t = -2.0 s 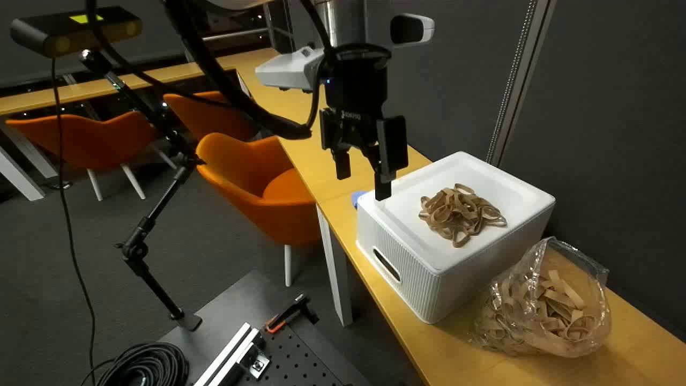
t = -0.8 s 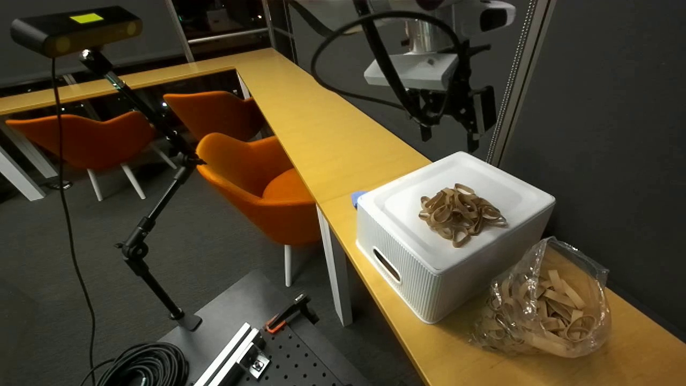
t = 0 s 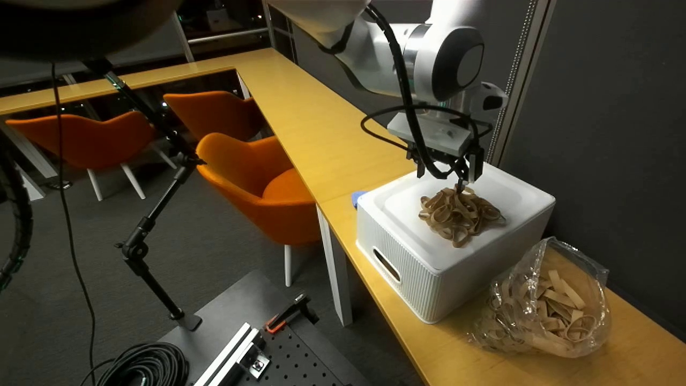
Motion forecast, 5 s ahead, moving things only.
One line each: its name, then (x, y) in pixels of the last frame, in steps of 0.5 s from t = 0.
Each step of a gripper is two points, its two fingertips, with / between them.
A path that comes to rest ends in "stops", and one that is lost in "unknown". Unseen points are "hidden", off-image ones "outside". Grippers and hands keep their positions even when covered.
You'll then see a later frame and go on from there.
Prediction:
bunch of tan rubber bands: (461, 212) (461, 212) (461, 213) (459, 214) (468, 202) (482, 182) (496, 163) (546, 202) (573, 268) (568, 304) (559, 307)
gripper: (459, 191)/(422, 176) (466, 202)/(429, 188) (471, 218)/(436, 202) (460, 217)/(443, 209) (457, 211)/(453, 209) (466, 187)/(462, 185) (487, 164)/(483, 162) (556, 197)/(551, 193) (577, 278)/(571, 272) (570, 307)/(565, 301) (563, 309)/(558, 304)

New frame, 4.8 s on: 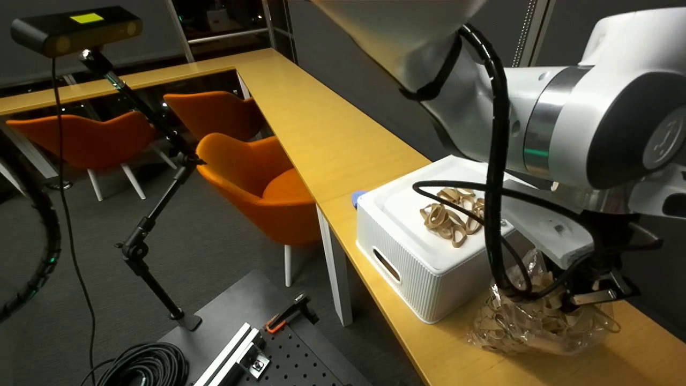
bunch of tan rubber bands: (565, 312) (551, 299) (541, 289) (554, 301) (574, 314) (565, 310) (551, 306) stops
gripper: (567, 309)/(562, 304) (557, 300)/(552, 296) (539, 262)/(535, 258) (545, 277)/(541, 272) (598, 313)/(593, 307) (559, 296)/(554, 292) (564, 299)/(541, 274) (577, 254)/(530, 215) (486, 196)/(451, 173) (466, 225)/(435, 203) (458, 228)/(437, 214)

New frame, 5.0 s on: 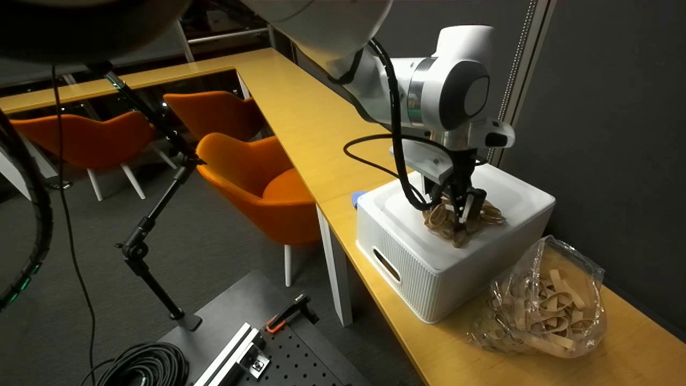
bunch of tan rubber bands: (450, 225) (472, 216) (494, 206) (529, 211) (571, 254) (559, 307) (569, 313) (564, 308) (559, 302) stops
small clump of tan rubber bands: (436, 219) (430, 224) (423, 228) stops
gripper: (458, 228)/(437, 214) (450, 225)/(446, 222) (470, 212)/(469, 211) (532, 197)/(530, 196) (584, 259)/(581, 257) (561, 314)/(559, 312) (577, 310)/(575, 308) (577, 303)/(575, 301) (571, 285)/(557, 272) (607, 240)/(561, 210) (525, 183)/(486, 165)

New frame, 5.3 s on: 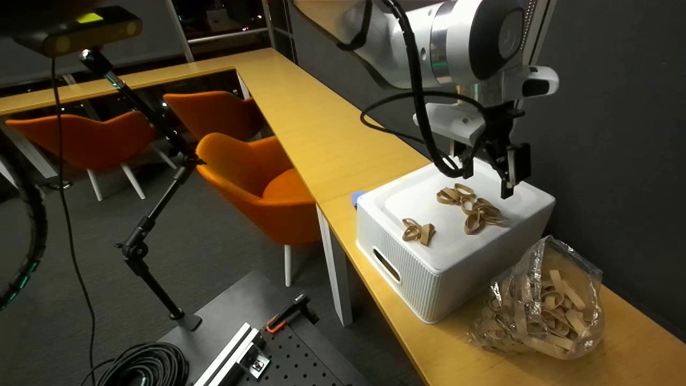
bunch of tan rubber bands: (468, 208) (468, 208) (468, 208) (468, 209) (471, 211) (472, 207) (473, 203) (502, 223) (541, 252) (577, 280) (576, 298)
gripper: (507, 195)/(470, 177) (480, 204)/(447, 187) (476, 211)/(444, 195) (481, 216)/(449, 199) (479, 219)/(454, 205) (470, 214)/(463, 211) (470, 207)/(467, 205) (503, 184)/(499, 182) (556, 208)/(552, 205) (583, 284)/(578, 280) (590, 321)/(585, 316)

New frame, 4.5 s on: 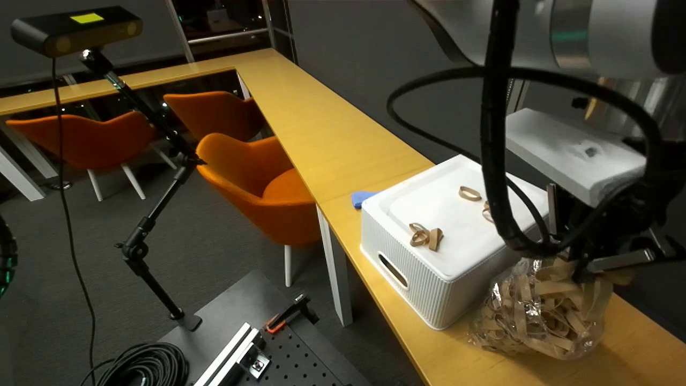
bunch of tan rubber bands: (577, 279) (576, 296) (575, 314) (571, 311) (568, 308) (565, 305) (563, 302) stops
gripper: (582, 280)/(577, 276) (590, 319)/(586, 314) (576, 316)/(572, 311) (553, 287)/(550, 284) (589, 319)/(584, 314) (568, 301)/(564, 297) (582, 291)/(561, 272) (574, 226)/(529, 195) (522, 179)/(481, 154) (511, 209)/(472, 185) (500, 216)/(463, 198)

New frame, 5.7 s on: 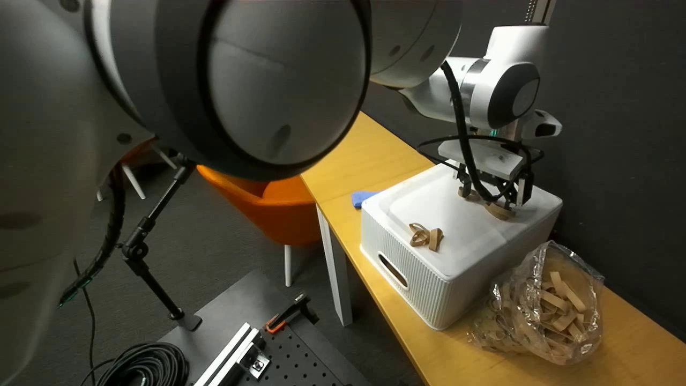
few tan rubber bands: (487, 204) (485, 201) (485, 199) (490, 192) (505, 189) (539, 226) (564, 270) (576, 299) (576, 310) (567, 304) (558, 298)
gripper: (505, 213)/(467, 196) (494, 208)/(474, 200) (484, 201)/(482, 201) (489, 193)/(488, 192) (500, 183)/(498, 182) (535, 217)/(533, 216) (576, 303)/(573, 301) (596, 326)/(593, 324) (569, 289)/(567, 288) (570, 285)/(566, 282) (589, 283)/(556, 261)

